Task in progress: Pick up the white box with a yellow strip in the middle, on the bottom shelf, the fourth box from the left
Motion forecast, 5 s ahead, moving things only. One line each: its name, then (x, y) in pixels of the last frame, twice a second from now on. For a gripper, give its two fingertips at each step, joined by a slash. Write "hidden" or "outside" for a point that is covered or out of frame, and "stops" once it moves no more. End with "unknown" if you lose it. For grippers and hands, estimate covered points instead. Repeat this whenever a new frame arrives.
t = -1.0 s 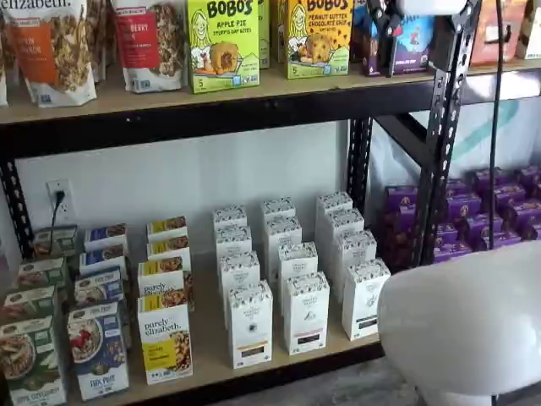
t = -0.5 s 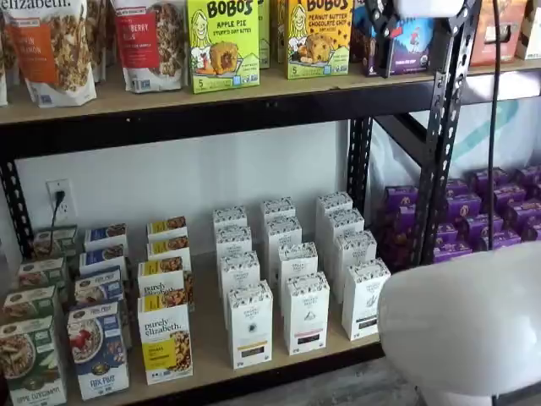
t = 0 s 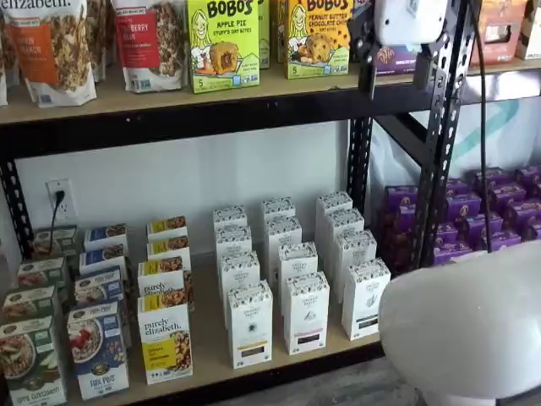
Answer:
gripper: (368, 91)/(418, 86) (354, 119)/(402, 110) (333, 156)/(379, 144) (305, 188)/(349, 178) (296, 208)/(337, 197) (286, 225)/(325, 215) (272, 243)/(309, 234) (268, 257)/(304, 248) (262, 270)/(296, 262) (252, 283)/(285, 276) (245, 292)/(277, 284)

